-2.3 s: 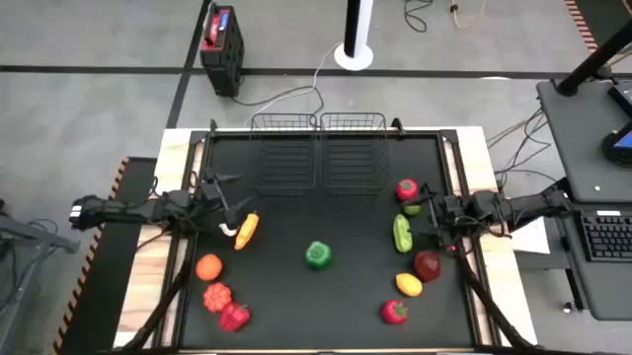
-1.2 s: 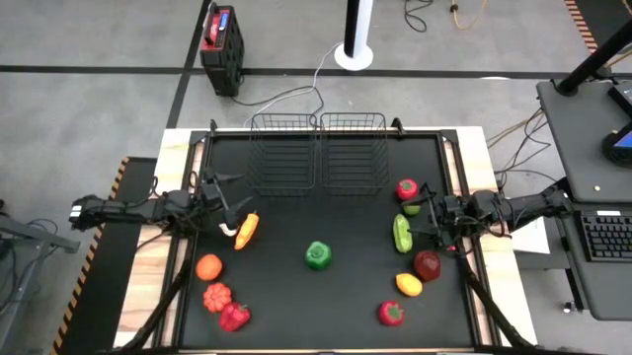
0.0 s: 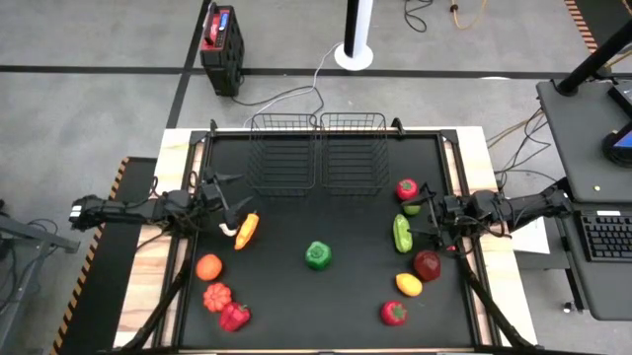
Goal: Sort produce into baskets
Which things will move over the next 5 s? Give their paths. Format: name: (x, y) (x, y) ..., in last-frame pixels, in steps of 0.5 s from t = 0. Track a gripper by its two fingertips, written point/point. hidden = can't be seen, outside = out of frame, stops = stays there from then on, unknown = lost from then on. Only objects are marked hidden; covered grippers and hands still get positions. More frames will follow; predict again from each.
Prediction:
left gripper: (243, 177)/(253, 197) (245, 178)/(252, 194) (248, 179)/(252, 188) (250, 186)/(253, 197) (251, 193)/(255, 207) (248, 207)/(260, 228) (243, 226)/(265, 248) (243, 228)/(268, 248) (240, 226)/(267, 241) (241, 226)/(264, 240) (243, 228)/(260, 237)
right gripper: (401, 204)/(409, 232) (401, 204)/(409, 231) (404, 200)/(412, 226) (405, 194)/(412, 220) (406, 188)/(411, 212) (398, 185)/(399, 209) (384, 187)/(381, 212) stops

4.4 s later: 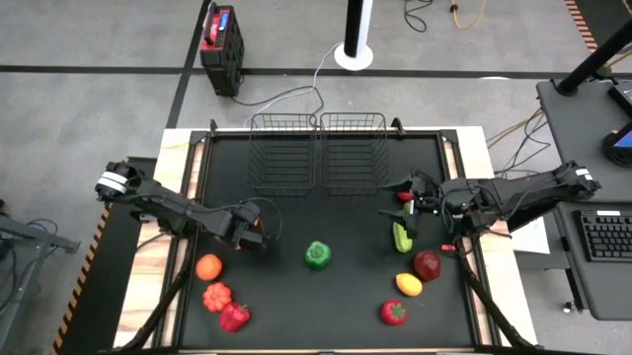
orange carrot: (247, 230) (248, 230) (255, 231) (265, 231) (276, 174) (278, 149) (280, 152) (280, 153) (282, 155) (284, 158) (284, 160)
left gripper: (240, 226)/(265, 241) (243, 227)/(260, 238) (249, 227)/(264, 236) (259, 226)/(274, 236) (271, 169)/(284, 180) (276, 143)/(288, 154) (277, 146)/(289, 157) (277, 148)/(289, 158) (278, 150)/(290, 160) (279, 153)/(292, 162) (279, 155)/(292, 164)

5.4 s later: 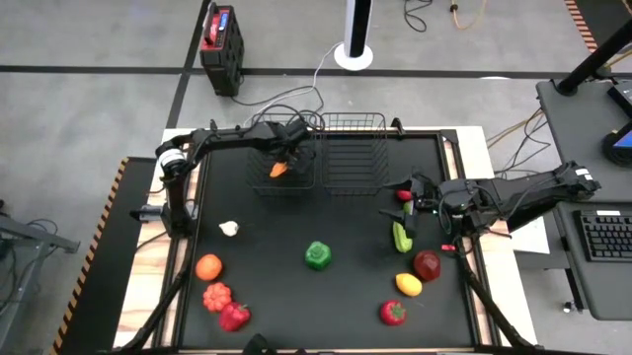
left gripper: (279, 157)/(292, 167) (274, 153)/(299, 172) (274, 151)/(299, 174) (276, 183)/(287, 223) (261, 196)/(273, 238) (246, 209)/(258, 252) (237, 217)/(250, 261) (236, 216)/(248, 261) stops
right gripper: (379, 186)/(378, 211) (379, 186)/(378, 211) (379, 186)/(378, 211) (376, 187)/(373, 211) (384, 189)/(382, 215) (392, 190)/(391, 219) (399, 192)/(399, 222) (404, 195)/(403, 223) (408, 197)/(406, 221) stops

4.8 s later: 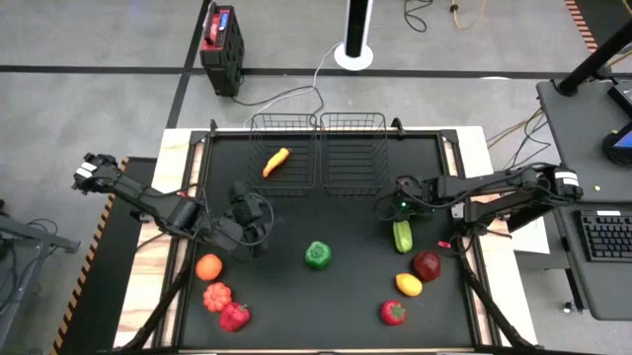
right gripper: (410, 199)/(408, 219) (410, 200)/(408, 217) (410, 201)/(408, 216) (402, 193)/(400, 207) (390, 179)/(388, 193) (377, 165)/(375, 178) (358, 145)/(357, 159) (356, 147)/(354, 161) (354, 151)/(352, 165) (354, 154)/(352, 168) (354, 151)/(351, 173)

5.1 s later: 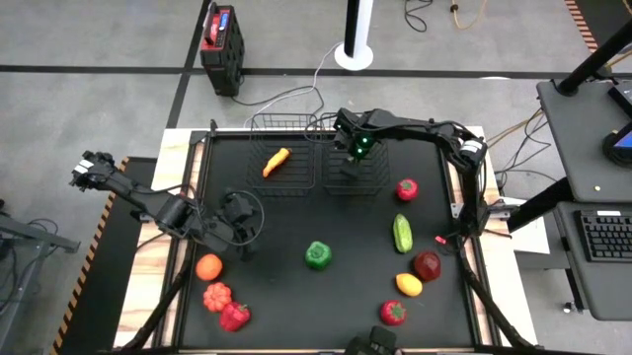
left gripper: (229, 216)/(232, 259) (229, 216)/(232, 259) (233, 218)/(232, 261) (238, 224)/(228, 265) (239, 227)/(222, 265) (238, 225)/(223, 259) (237, 222)/(223, 253) (236, 221)/(225, 247) (234, 223)/(228, 238) (251, 198)/(246, 212) (271, 166)/(269, 180)
right gripper: (354, 150)/(351, 175) (354, 147)/(351, 173) (363, 163)/(363, 195) (373, 182)/(380, 223) (378, 191)/(390, 236) stops

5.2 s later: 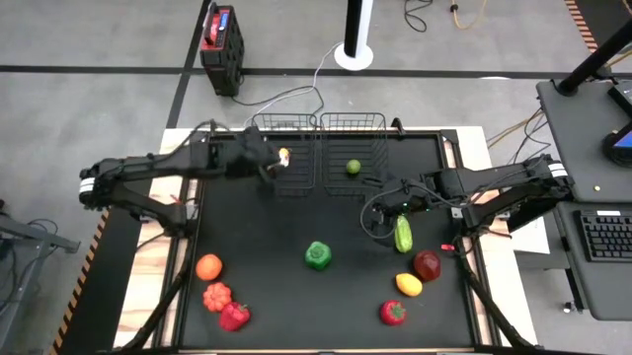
white garlic bulb: (281, 160) hidden hidden hidden hidden hidden hidden (299, 165) stops
left gripper: (279, 153)/(278, 168) (284, 151)/(281, 166) (288, 150)/(284, 164) (292, 149)/(287, 163) (293, 152)/(288, 165) (295, 154)/(289, 167) (296, 153)/(289, 169) (298, 149)/(284, 174) (286, 157)/(276, 189) (262, 193)/(260, 235) (242, 214)/(245, 260)
right gripper: (378, 192)/(388, 237) (378, 192)/(388, 237) (378, 192)/(388, 237) (378, 192)/(388, 237) (378, 192)/(388, 237) (378, 192)/(388, 237) (378, 192)/(388, 237) (378, 192)/(388, 237) (378, 198)/(390, 243) (381, 216)/(394, 260) (386, 230)/(395, 272)

